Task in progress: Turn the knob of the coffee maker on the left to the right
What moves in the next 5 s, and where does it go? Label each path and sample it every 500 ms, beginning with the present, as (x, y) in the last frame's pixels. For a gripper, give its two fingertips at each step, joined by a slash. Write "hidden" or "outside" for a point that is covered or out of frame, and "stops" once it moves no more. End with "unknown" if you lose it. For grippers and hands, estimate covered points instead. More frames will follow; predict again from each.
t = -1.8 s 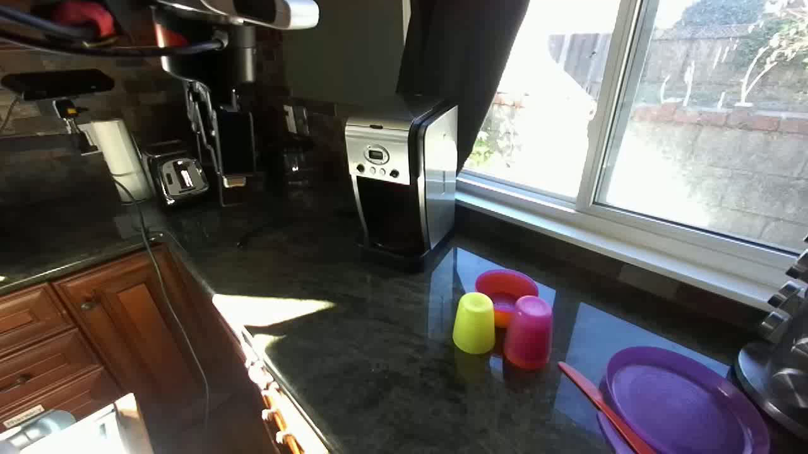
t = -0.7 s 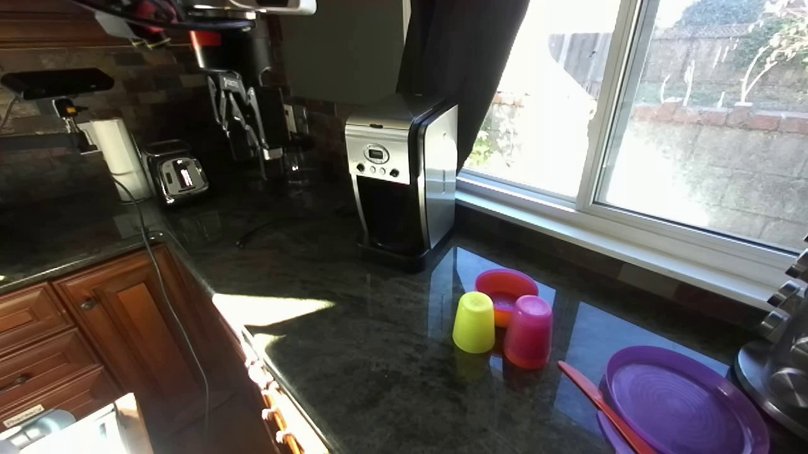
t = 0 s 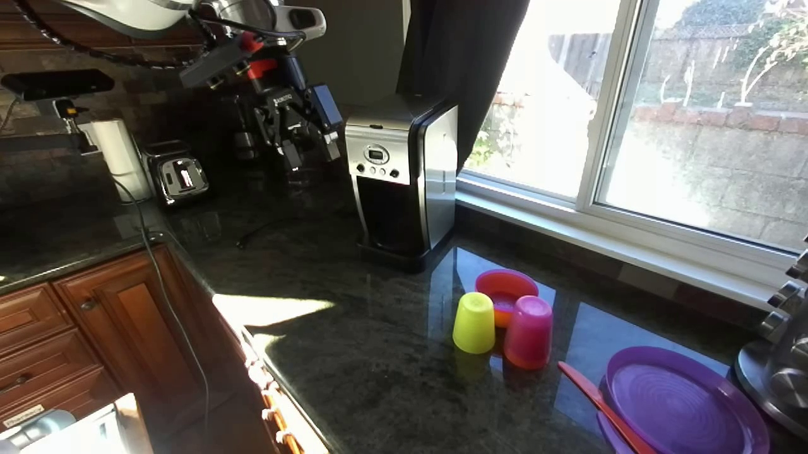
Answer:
gripper: (336, 159)/(300, 167) (339, 160)/(303, 168) (343, 150)/(310, 160) (355, 160)/(324, 174) (367, 165)/(338, 181) (368, 160)/(342, 174) (367, 170)/(351, 178) (368, 168)/(356, 174) (364, 172)/(362, 173) stops

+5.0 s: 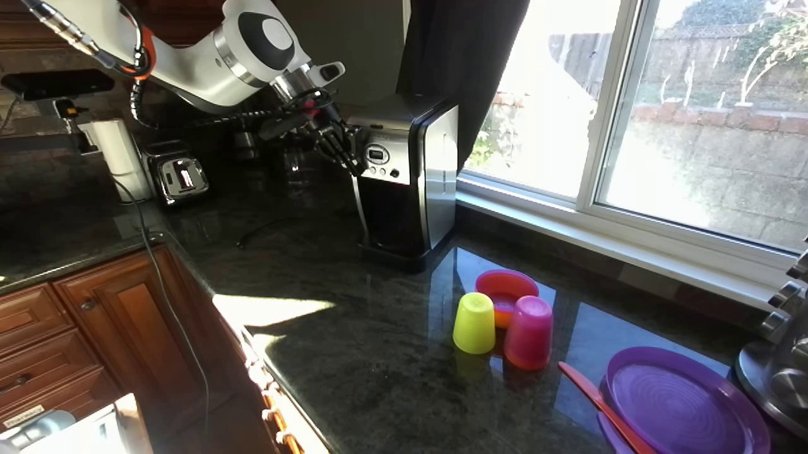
gripper: (364, 172)/(361, 173) (364, 174)/(361, 174) (363, 175)/(360, 174) (361, 175)/(359, 174) (359, 175)/(356, 173) (358, 175)/(356, 173) (358, 170)/(350, 164) (346, 164)/(319, 151) (345, 150)/(312, 145) (340, 138)/(308, 137) (337, 135)/(307, 133)

